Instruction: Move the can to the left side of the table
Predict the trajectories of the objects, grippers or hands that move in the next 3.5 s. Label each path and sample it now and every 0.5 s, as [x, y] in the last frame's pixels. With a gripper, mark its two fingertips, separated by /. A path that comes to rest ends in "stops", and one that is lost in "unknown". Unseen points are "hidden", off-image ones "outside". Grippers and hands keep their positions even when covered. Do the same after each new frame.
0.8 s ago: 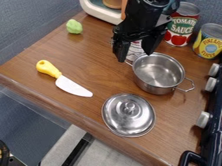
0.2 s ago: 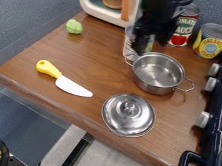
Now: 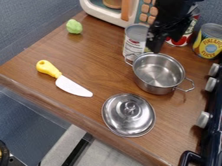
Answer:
can with white and green label: [139, 43] [139, 43] [137, 43] [125, 43] [103, 42] [77, 42] [41, 44] [33, 45]
steel pot with two handles: [159, 73] [159, 73] [159, 73] [162, 71] [165, 68] stops
black robot gripper: [155, 53]/[176, 41] [160, 52]/[172, 40] [157, 51]/[164, 39] [141, 50]/[148, 38] [119, 47]/[126, 35] [92, 45]/[99, 33] [59, 44]/[65, 33] [57, 40]/[62, 28]

